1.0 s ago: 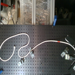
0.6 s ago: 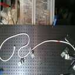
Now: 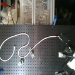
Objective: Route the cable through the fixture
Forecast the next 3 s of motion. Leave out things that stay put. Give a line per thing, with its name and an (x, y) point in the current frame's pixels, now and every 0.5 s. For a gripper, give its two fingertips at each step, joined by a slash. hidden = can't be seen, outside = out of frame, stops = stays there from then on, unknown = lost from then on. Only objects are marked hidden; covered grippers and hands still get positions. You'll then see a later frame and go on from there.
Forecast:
white cable with red marker: (29, 45) (28, 45) (28, 45) (28, 45) (28, 44) (28, 44) (28, 44)
robot's right gripper: (68, 50)/(69, 50) (64, 48)/(65, 48) (61, 51)/(61, 50) (60, 52)/(61, 51) (62, 51)/(63, 51) (63, 51)/(63, 50) (62, 48)/(62, 48)

